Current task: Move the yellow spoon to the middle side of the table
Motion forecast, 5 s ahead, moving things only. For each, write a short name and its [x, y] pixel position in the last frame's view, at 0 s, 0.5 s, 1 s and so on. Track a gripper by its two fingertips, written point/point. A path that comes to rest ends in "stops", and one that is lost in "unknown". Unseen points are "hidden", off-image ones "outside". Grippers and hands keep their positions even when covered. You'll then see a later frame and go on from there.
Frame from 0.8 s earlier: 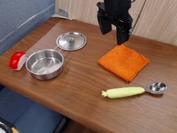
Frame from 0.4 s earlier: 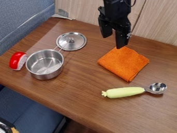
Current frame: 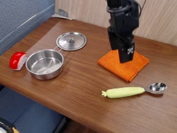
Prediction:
spoon with yellow handle: [134, 91] [134, 91] [134, 91] [134, 91] [137, 90] [141, 88] [136, 73] [118, 35] [96, 30] [92, 45] [91, 49]
black robot gripper: [116, 48]/[125, 61] [121, 72]/[126, 89] [123, 87]/[126, 105] [120, 89]/[124, 104] [122, 88]/[126, 101] [125, 86]/[128, 98] [121, 73]/[126, 82] [106, 40]/[115, 45] [87, 37]/[97, 40] [83, 51]/[92, 55] [81, 54]/[92, 58]

